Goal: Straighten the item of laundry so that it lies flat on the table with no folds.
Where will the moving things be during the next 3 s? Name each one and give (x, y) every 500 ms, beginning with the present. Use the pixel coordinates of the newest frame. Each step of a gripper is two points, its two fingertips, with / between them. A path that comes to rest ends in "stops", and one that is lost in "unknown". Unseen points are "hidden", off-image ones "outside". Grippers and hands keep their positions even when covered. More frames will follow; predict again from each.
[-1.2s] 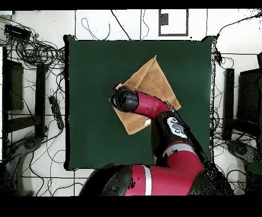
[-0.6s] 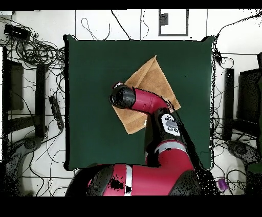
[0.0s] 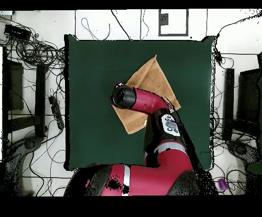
gripper: (124, 90)/(124, 90) (125, 91)/(125, 91) (124, 91)/(124, 91) (125, 90)/(125, 90) (124, 88)/(124, 88) (124, 86)/(124, 86) (123, 84)/(123, 84)

